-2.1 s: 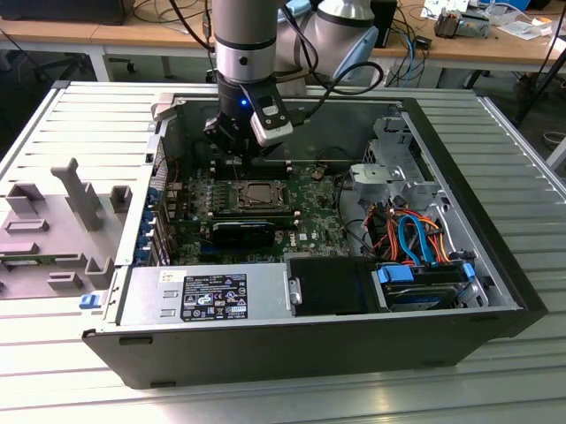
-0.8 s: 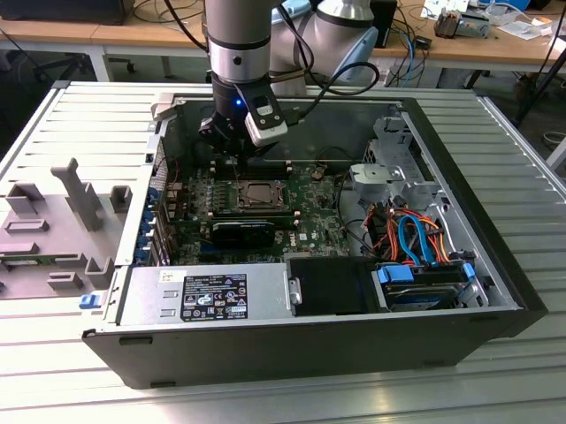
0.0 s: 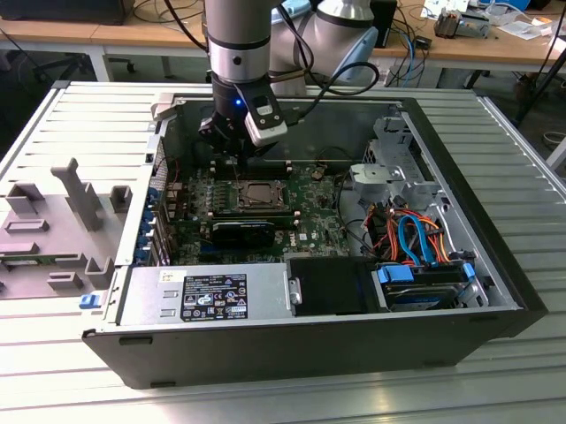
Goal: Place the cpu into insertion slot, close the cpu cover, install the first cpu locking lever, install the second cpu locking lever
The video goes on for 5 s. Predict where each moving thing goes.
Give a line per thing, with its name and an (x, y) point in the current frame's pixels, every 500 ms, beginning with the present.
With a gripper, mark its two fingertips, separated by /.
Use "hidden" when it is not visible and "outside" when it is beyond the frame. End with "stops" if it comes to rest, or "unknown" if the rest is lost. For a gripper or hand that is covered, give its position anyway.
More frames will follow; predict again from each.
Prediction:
gripper: (244, 172)/(243, 172) (242, 171)/(242, 171) (240, 169)/(239, 169) (236, 169)/(235, 168) (232, 167)/(231, 167) (228, 166)/(228, 166) (226, 163)/(226, 163) (224, 160)/(224, 160) (223, 158)/(223, 158) stops

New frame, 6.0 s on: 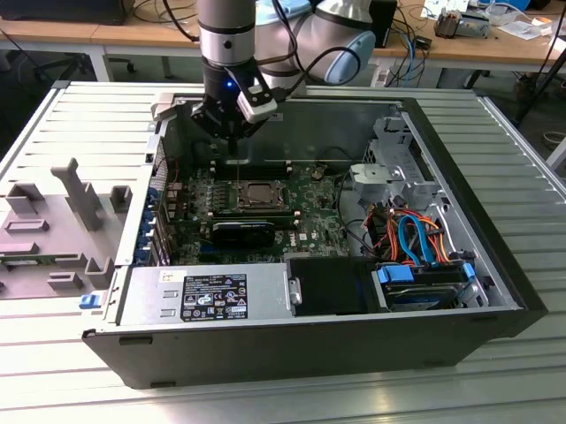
thin metal cpu locking lever: (238, 169) (248, 171) (254, 173) (254, 173) (254, 173) (254, 173) (254, 173) (254, 173) (255, 174) stops
gripper: (234, 155)/(233, 155) (236, 154)/(236, 154) (237, 155)/(236, 155) (237, 159)/(237, 159) (239, 164)/(239, 164) (241, 168)/(241, 168) (243, 171)/(243, 171) (244, 173)/(244, 173) (246, 175)/(246, 175) (248, 177)/(248, 177) (251, 178)/(250, 178)

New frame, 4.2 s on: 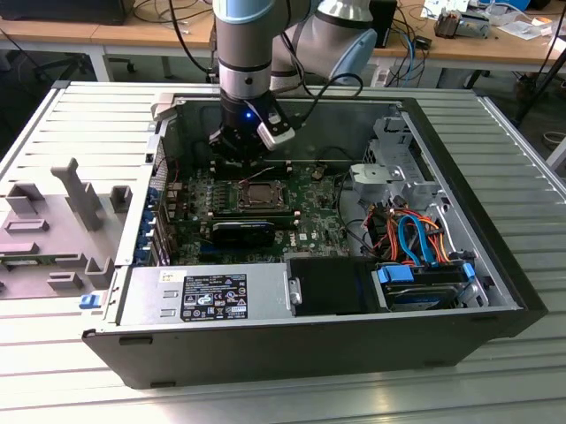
gripper: (246, 176)/(246, 176) (249, 177)/(249, 177) (252, 178)/(251, 178) (255, 179)/(255, 179) (258, 180)/(257, 180) (260, 180)/(260, 180) (263, 180)/(262, 180) (264, 180)/(264, 180) (267, 177)/(267, 177) (268, 175)/(268, 175) (268, 171)/(268, 171)

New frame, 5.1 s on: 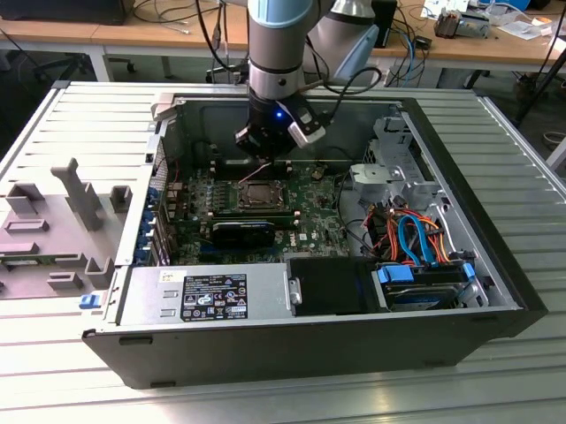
gripper: (269, 170)/(268, 170) (269, 163)/(269, 163) (269, 156)/(269, 156) (270, 150)/(269, 150) (270, 151)/(269, 151) (270, 154)/(270, 154) (271, 160)/(271, 160) (271, 162)/(271, 162) (271, 162)/(270, 162) (264, 162)/(264, 162) (257, 166)/(256, 166)

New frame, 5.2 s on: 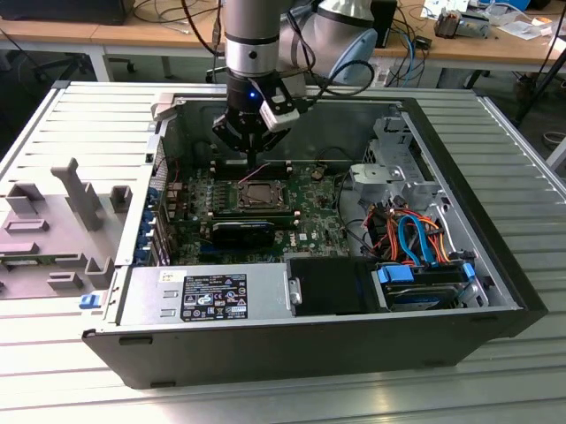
gripper: (253, 168)/(252, 168) (246, 172)/(246, 172) (240, 176)/(239, 176) (239, 179)/(238, 179) stops

